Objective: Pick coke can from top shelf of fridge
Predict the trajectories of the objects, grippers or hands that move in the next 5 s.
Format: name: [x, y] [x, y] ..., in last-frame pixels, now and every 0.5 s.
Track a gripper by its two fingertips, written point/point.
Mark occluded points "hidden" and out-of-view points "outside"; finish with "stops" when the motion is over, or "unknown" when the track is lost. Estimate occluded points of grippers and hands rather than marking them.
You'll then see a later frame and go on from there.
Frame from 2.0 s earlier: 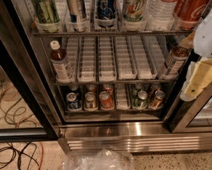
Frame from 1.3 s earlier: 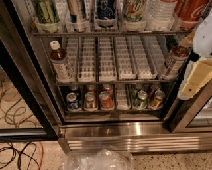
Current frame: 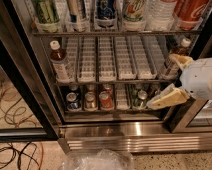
robot gripper: [148, 105]/[170, 56] [145, 96]/[171, 47] [135, 91]/[167, 52] [121, 83]/[162, 62] [107, 77]/[151, 72] [96, 71]/[142, 79] [99, 68]/[146, 77] [109, 52]/[155, 68] [121, 48]/[169, 68] [120, 47]/[171, 66] [123, 47]/[175, 64]

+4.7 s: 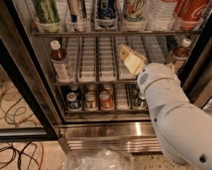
robot gripper: [120, 47]/[171, 65] [125, 47]/[177, 63] [134, 45]/[187, 63] [142, 43]/[197, 62] [143, 41]/[204, 57] [148, 35]/[207, 56] [152, 31]/[210, 53] [154, 30]/[211, 51] [155, 28]/[211, 49] [162, 23]/[211, 49] [164, 26]/[211, 48]

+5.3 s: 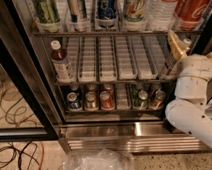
robot gripper: [171, 32]/[211, 49] [166, 32]/[211, 47] [160, 30]/[211, 44] [156, 31]/[211, 43] [154, 32]/[211, 42] [163, 29]/[211, 33] [169, 27]/[208, 30] [170, 22]/[209, 26] [172, 15]/[211, 20] [178, 10]/[211, 20] [179, 7]/[211, 18]

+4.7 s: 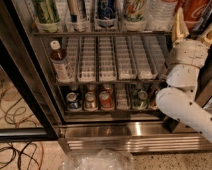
robot gripper: [180, 8]/[211, 20] [179, 7]/[211, 18] [178, 6]/[211, 15] [177, 3]/[211, 13] [180, 1]/[211, 12] [183, 0]/[211, 12] [186, 2]/[211, 16] [194, 1]/[211, 17] [194, 1]/[211, 17] [180, 4]/[211, 14] [175, 3]/[211, 10]

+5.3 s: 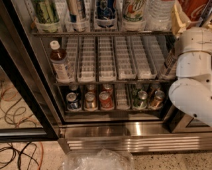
robot gripper: [176, 0]/[211, 7] [179, 0]/[211, 7] [182, 0]/[211, 7] [184, 0]/[211, 5] [184, 0]/[211, 0] [181, 0]/[211, 0] [179, 0]/[211, 0] [178, 0]/[211, 1] [181, 0]/[211, 0] [184, 0]/[211, 0] [185, 0]/[210, 0]

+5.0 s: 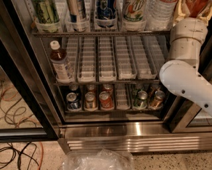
red coke can: [194, 10] [194, 10] [194, 10] [198, 7] [201, 5] [203, 5] [201, 8] [202, 6] [206, 1] [208, 2] [209, 7]
robot gripper: [185, 0]/[210, 0] [184, 0]/[210, 0] [184, 0]/[210, 0] [187, 0]/[211, 0] [190, 0]/[211, 0] [191, 0]/[211, 2] [188, 0]/[211, 7] [189, 0]/[211, 5] [191, 0]/[211, 0] [193, 0]/[211, 1] [194, 0]/[211, 5]

